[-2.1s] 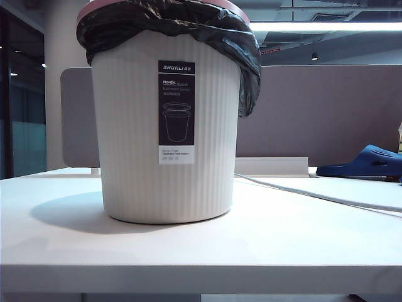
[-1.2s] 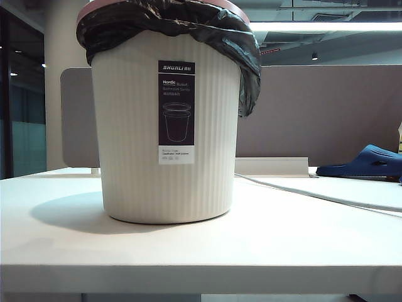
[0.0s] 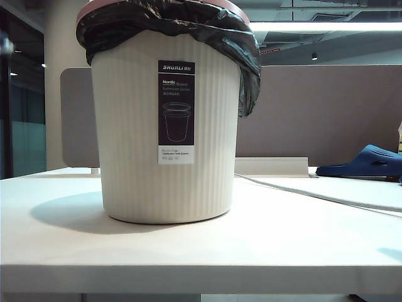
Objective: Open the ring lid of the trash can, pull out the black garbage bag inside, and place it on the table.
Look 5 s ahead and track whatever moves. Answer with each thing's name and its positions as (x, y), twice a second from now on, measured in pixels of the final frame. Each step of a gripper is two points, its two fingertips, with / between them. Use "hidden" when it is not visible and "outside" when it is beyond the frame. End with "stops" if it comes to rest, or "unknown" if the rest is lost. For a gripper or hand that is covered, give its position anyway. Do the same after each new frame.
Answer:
pink ring lid: (163, 13) (163, 13) (163, 13) (163, 13) (163, 13) (163, 13) (163, 13) (163, 11) (164, 8) (164, 7) (164, 4)
robot's left gripper: (9, 37)/(9, 35) outside outside outside outside outside outside outside outside outside outside

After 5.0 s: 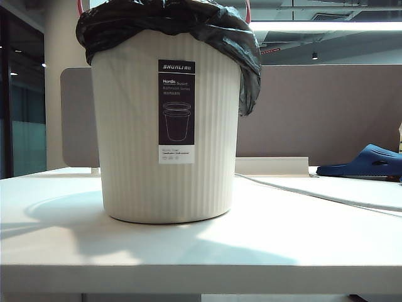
robot's right gripper: outside outside outside outside outside outside outside/(209, 2) outside/(225, 5) outside/(262, 14) outside/(274, 8) outside/(272, 9)

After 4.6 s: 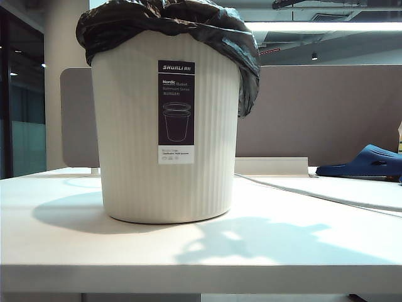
black garbage bag: (170, 50) (170, 50) (170, 50) (170, 50) (170, 50) (167, 51) (165, 52) (164, 53) (163, 52) (162, 47) (161, 41)
robot's left gripper: outside outside outside outside outside outside outside (27, 5)/outside (27, 14)/outside stops
robot's right gripper: outside/(273, 8) outside/(270, 7) outside/(243, 3) outside/(244, 15) (224, 3)/(247, 36) (207, 14)/(226, 49) (198, 16)/(215, 51) (199, 32)/(207, 48) (203, 39)/(204, 41) outside outside

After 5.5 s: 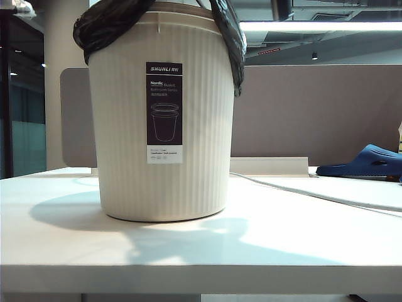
black garbage bag: (161, 37) (161, 33) (161, 31) (160, 29) (160, 28) (157, 28) stops
robot's left gripper: (35, 12)/outside (81, 36)/(88, 20) (83, 35)/(90, 20) (84, 41)/(91, 26) (86, 41)/(106, 24) (84, 45)/(103, 8) (52, 29)/outside (44, 28)/outside (57, 33)/outside (62, 42)/outside (67, 31)/outside

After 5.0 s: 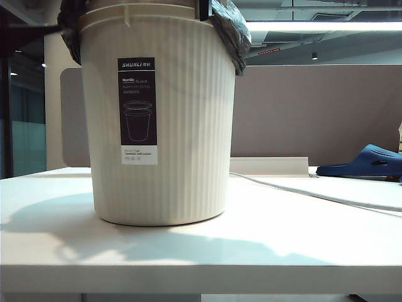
pink ring lid: hidden hidden hidden hidden (190, 44) (195, 41) (199, 40) (202, 40) hidden hidden hidden
black garbage bag: (156, 28) (156, 28) (156, 27) (155, 26) (154, 25) (156, 24) (155, 23) (154, 22) (151, 19) (154, 16) (157, 17)
robot's left gripper: (67, 29)/outside (68, 33)/(68, 25) (66, 13)/(66, 12) (76, 33)/outside (71, 37)/outside (89, 30)/(87, 11) (83, 13)/(83, 12) outside outside outside outside

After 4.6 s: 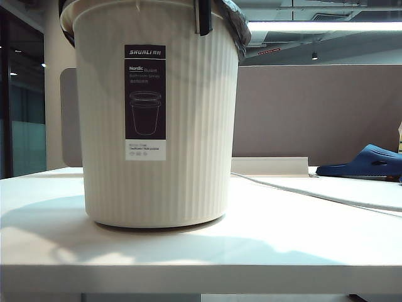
black garbage bag: (156, 16) (158, 18) (160, 19) (164, 19) (164, 17) (162, 15) (159, 11) (158, 5) (157, 2) stops

